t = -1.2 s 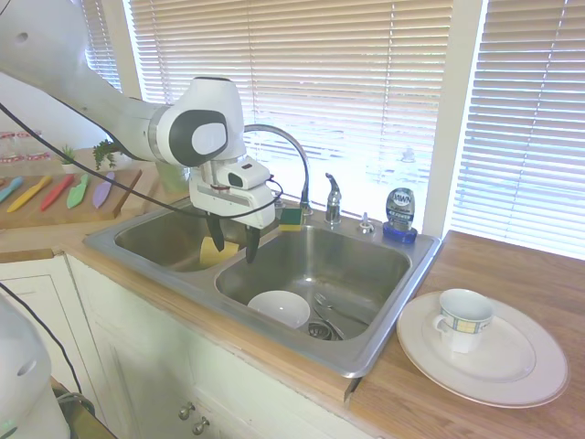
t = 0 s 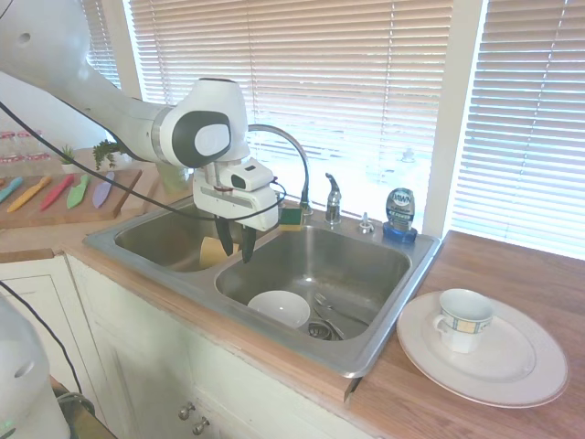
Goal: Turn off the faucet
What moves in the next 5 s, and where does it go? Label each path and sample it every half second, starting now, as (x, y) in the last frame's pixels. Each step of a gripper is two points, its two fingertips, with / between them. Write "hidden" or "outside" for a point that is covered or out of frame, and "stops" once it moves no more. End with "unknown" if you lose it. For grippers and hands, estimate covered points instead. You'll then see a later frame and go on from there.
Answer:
gripper: (249, 258)/(230, 250) (248, 248)/(242, 246) (276, 213)/(275, 212) (311, 171)/(311, 171) (327, 161)/(327, 161) (327, 168)/(327, 168) (325, 178)/(325, 178) (323, 184)/(323, 184) (322, 185)/(322, 185) (298, 201)/(298, 201) (266, 237)/(266, 237)

